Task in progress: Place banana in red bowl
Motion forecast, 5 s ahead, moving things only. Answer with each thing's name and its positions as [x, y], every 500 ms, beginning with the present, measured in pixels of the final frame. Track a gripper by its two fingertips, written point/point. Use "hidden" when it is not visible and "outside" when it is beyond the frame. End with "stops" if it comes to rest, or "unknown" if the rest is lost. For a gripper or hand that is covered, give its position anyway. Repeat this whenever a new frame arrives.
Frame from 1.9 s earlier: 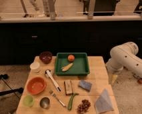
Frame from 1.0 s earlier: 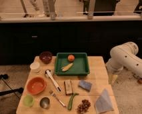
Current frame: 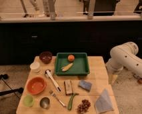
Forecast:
robot's right gripper: [110, 83]/[106, 67] [110, 83]/[105, 67] [103, 80]/[96, 65] [100, 79]/[92, 64] [100, 79]/[92, 64] [97, 76]/[86, 63] [88, 71]/[77, 59] [84, 68]/[72, 59] [84, 68]/[72, 59] [82, 67]/[71, 58] [79, 67]/[69, 58]

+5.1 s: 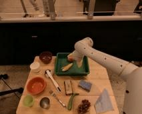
robot's right gripper: [78, 67]/[68, 58] [75, 67]/[65, 58] [74, 67]/[64, 59] [72, 68]/[63, 60] [72, 68]/[62, 60] [72, 68]/[63, 61] [73, 69]/[63, 62] [73, 69]/[63, 62] [71, 68]/[65, 63] [68, 66]/[68, 65] [67, 64]/[67, 63]

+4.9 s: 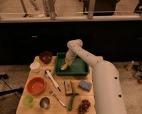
half-peeled yellow banana: [66, 66] [64, 65] [58, 67] [51, 68] [46, 73] [41, 78] [40, 79] [40, 79] [36, 81] [34, 82] [34, 83]
robot's right gripper: [68, 64]/[67, 64] [66, 62]/[65, 62] [61, 62]/[61, 61] [53, 64]/[52, 63] [47, 69]/[46, 69] [42, 74]/[41, 73] [41, 75]/[40, 74] [41, 75]/[40, 75] [38, 76]/[37, 76] [35, 77]/[34, 77] [34, 78]/[33, 78]

